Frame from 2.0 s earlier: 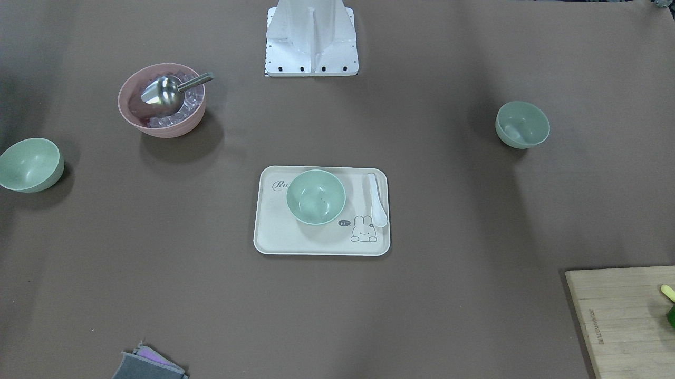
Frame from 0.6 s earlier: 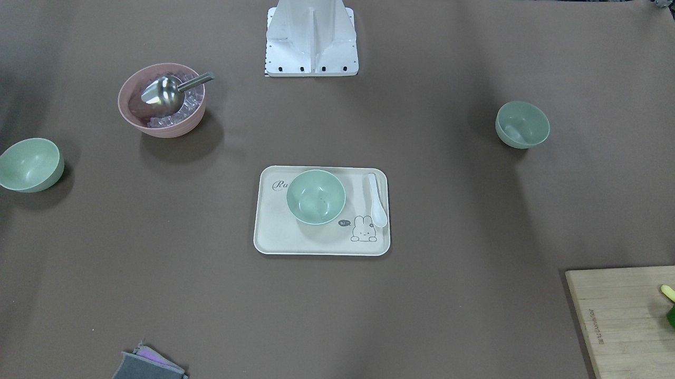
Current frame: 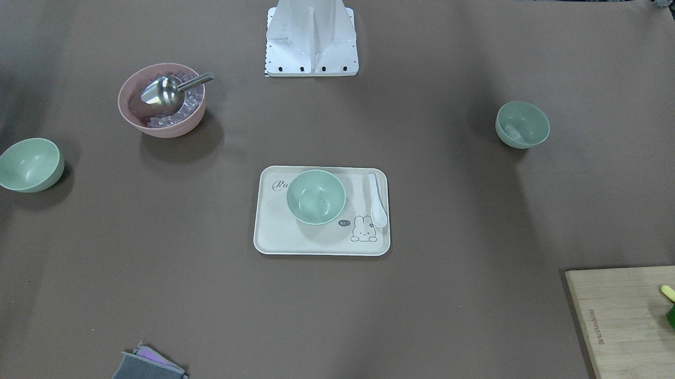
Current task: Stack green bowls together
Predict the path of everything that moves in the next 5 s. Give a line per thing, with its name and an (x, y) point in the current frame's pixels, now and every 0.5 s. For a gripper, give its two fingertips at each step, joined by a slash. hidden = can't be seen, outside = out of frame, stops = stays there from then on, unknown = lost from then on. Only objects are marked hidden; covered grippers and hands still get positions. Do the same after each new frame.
green bowl: (31, 165) (31, 165) (31, 165) (31, 165) (31, 165) (33, 168) (39, 171) (78, 180) (117, 189) (158, 195) (205, 192)
robot's left gripper: outside outside outside outside outside outside outside (660, 170)/(624, 164) (587, 153)/(558, 146) (561, 130)/(534, 122) (551, 128)/(536, 124)
robot's right gripper: outside outside outside (10, 178)/outside (23, 175)/outside (17, 179)/(4, 182) (15, 180)/(13, 180) (14, 194)/(11, 195) (54, 202)/(52, 202) (137, 200)/(134, 200) (186, 196)/(184, 196)

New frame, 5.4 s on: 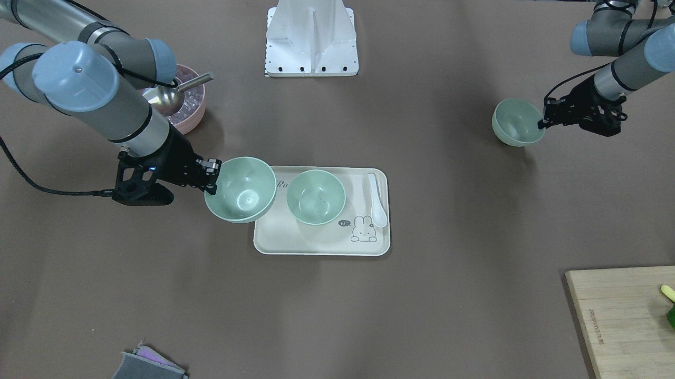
green bowl: (241, 189) (279, 188) (308, 188) (314, 189) (318, 192) stops
green bowl: (519, 122) (495, 126) (473, 129) (455, 133) (439, 136) (416, 143) (356, 161) (323, 172) (319, 177) (316, 181) (314, 185)
robot's left gripper: (539, 127)/(538, 127) (517, 128)/(515, 128) (488, 138)/(487, 138) (468, 143)/(467, 142) (463, 141)/(462, 141) (443, 149)/(442, 149) (385, 169)/(384, 168) (341, 174)/(339, 174) (337, 180)/(336, 180) (339, 184)/(338, 184) (341, 187)/(339, 187)
robot's right gripper: (216, 192)/(214, 192) (256, 185)/(254, 185) (287, 192)/(285, 191) (295, 192)/(293, 192) (295, 191)/(292, 191) (295, 189)/(266, 189) (210, 197)/(173, 199) (120, 208)/(82, 213) (104, 207)/(65, 213) stops

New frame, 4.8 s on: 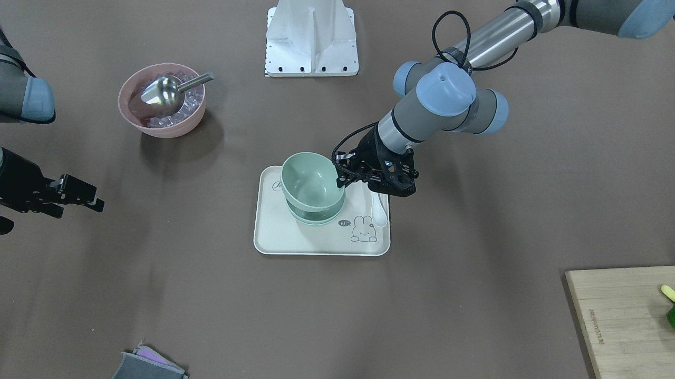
robot's left gripper: (340, 185)/(338, 185) (348, 191)/(334, 189) (379, 190)/(345, 183) (460, 183)/(422, 175) (598, 184)/(553, 171) outside/(643, 148) outside/(649, 140) outside/(663, 140) outside outside outside
robot's right gripper: (103, 208)/(65, 214) (102, 208)/(64, 214) (96, 208)/(58, 214) (38, 200)/outside (3, 193)/outside outside outside outside outside outside outside

